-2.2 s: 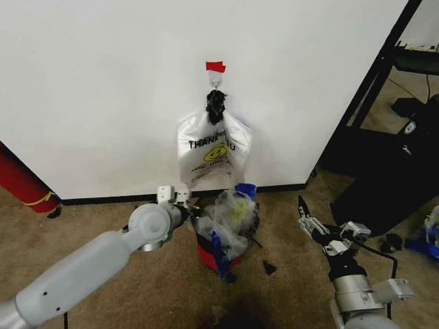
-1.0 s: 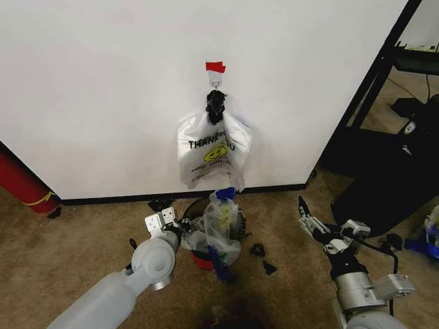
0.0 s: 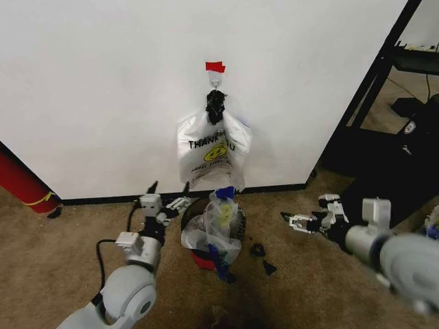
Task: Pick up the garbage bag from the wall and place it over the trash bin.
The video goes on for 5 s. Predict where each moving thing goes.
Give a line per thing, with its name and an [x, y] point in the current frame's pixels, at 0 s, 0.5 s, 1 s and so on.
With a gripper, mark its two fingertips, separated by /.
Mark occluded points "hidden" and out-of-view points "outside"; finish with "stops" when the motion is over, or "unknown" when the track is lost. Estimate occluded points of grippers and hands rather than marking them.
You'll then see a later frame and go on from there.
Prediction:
translucent smiley plastic bag with blue handles: [215, 230] [215, 230] [215, 230] [215, 230] [215, 230] [216, 230] [217, 230] [220, 231] [223, 230] [227, 220] [234, 209]
red and black trash bin: [212, 232] [212, 232] [212, 232] [212, 232] [212, 232] [212, 232] [213, 232] [215, 233] [215, 233] [219, 221] [228, 208]
robot's left gripper: [159, 183]/[188, 183] [148, 179]/[180, 178] [145, 182]/[177, 179] [153, 187]/[184, 186] [152, 186]/[183, 184] [156, 190]/[187, 188] [161, 190]/[192, 190] [161, 191]/[192, 191] [165, 194]/[196, 194] [166, 185]/[198, 186] [193, 181]/[222, 183]
robot's right gripper: [311, 213]/[284, 214] [286, 208]/[265, 206] [270, 222]/[247, 223] [265, 225]/[242, 224] [258, 238]/[234, 236] [263, 239]/[239, 236] [256, 232]/[236, 230] [248, 230]/[240, 229] [243, 228]/[243, 228] [246, 216]/[245, 216] [266, 209]/[266, 209]

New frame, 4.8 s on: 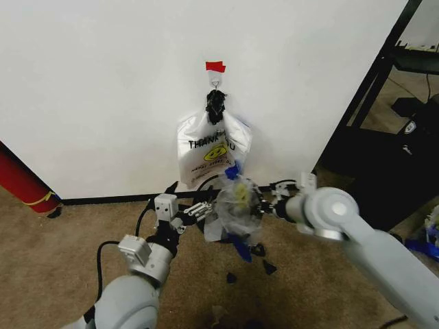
translucent smiley plastic bag with blue handles: [235, 211] [233, 207] [234, 209] [235, 210] [231, 211] [230, 212] [225, 211] [219, 208] [216, 207] stops
red and black trash bin: [227, 209] [229, 207] [229, 209] [229, 209] [225, 211] [223, 212] [222, 210] [220, 207] [219, 205] [218, 204] [217, 201]
robot's left gripper: [178, 184]/[210, 187] [214, 180]/[241, 182] [209, 183]/[232, 184] [218, 185]/[237, 186] [221, 186]/[226, 186] [218, 182]/[218, 182] [193, 173]/[193, 173] [176, 179]/[177, 179] [169, 191]/[170, 191] [170, 200]/[170, 200] [153, 184]/[164, 182]
robot's right gripper: [256, 208]/[256, 208] [260, 203]/[260, 203] [256, 203]/[256, 203] [257, 205]/[257, 205] [252, 205]/[252, 205] [253, 207]/[253, 207] [249, 207]/[249, 207] [250, 205]/[250, 205] [249, 202]/[249, 202] stops

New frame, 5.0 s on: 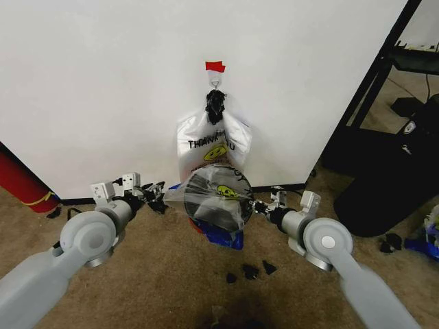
translucent smiley plastic bag with blue handles: [215, 204] [230, 193] [238, 188] [234, 194] [234, 195] [233, 196] [231, 197] [228, 198] [226, 197] stops
red and black trash bin: [217, 201] [232, 191] [240, 186] [237, 191] [237, 192] [236, 194] [235, 195] [231, 197] stops
robot's left gripper: [153, 184]/[164, 182] [170, 186]/[192, 177] [209, 227]/[231, 220] [214, 230]/[235, 223] [220, 226]/[228, 223] [224, 226]/[224, 226] [213, 232]/[213, 232] [205, 226]/[205, 226] [199, 225]/[199, 225] [193, 229]/[200, 227] [182, 209]/[198, 208]
robot's right gripper: [248, 200]/[247, 200] [258, 196]/[258, 196] [269, 194]/[269, 194] [264, 199]/[264, 199] [262, 199]/[262, 199] [265, 201]/[265, 201] [264, 201]/[263, 201] [260, 203]/[260, 203] stops

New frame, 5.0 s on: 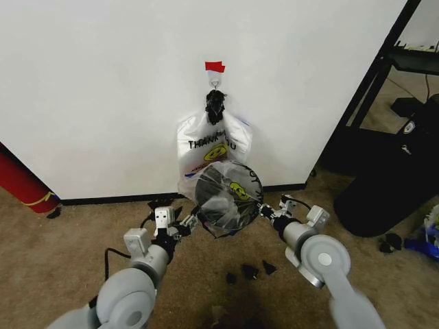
translucent smiley plastic bag with blue handles: [224, 196] [220, 197] [218, 199] [218, 199] [218, 198] [217, 198] [214, 198] stops
red and black trash bin: [228, 196] [223, 197] [221, 199] [221, 199] [222, 199] [221, 199] [219, 200] stops
robot's left gripper: [182, 209]/[198, 208] [213, 202]/[214, 202] [211, 198]/[211, 198] [225, 205]/[226, 205] [226, 199]/[226, 199] [222, 201]/[222, 201] [221, 202]/[222, 202] [218, 202]/[218, 202] [220, 204]/[220, 204] [225, 191]/[225, 191] [223, 191]/[223, 191]
robot's right gripper: [257, 202]/[256, 202] [250, 202]/[250, 202] [249, 204]/[249, 204] [251, 204]/[250, 204] [250, 203]/[250, 203] [247, 202]/[247, 202] [246, 203]/[246, 203] [245, 205]/[245, 205] [247, 203]/[246, 203] [246, 204]/[246, 204] [243, 205]/[243, 205]

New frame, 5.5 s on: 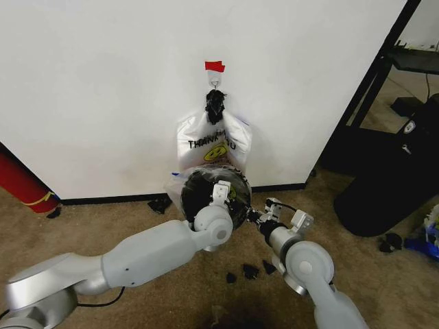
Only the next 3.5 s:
translucent smiley plastic bag with blue handles: [212, 199] [214, 210] [213, 219] [210, 224] stops
red and black trash bin: [216, 201] [217, 212] [216, 222] [214, 227] stops
robot's left gripper: [225, 194]/[225, 194] [223, 178]/[223, 178] [173, 163]/[180, 164] [135, 169]/[159, 168] [124, 174]/[156, 173] [95, 200]/[129, 197] [91, 193]/[127, 190] [105, 196]/[140, 195]
robot's right gripper: [244, 205]/[244, 205] [242, 208]/[242, 208] [245, 218]/[244, 218] [243, 222]/[234, 217] [277, 200]/[254, 195] [345, 196]/[308, 195] [360, 201]/[321, 196] [359, 203]/[319, 197]

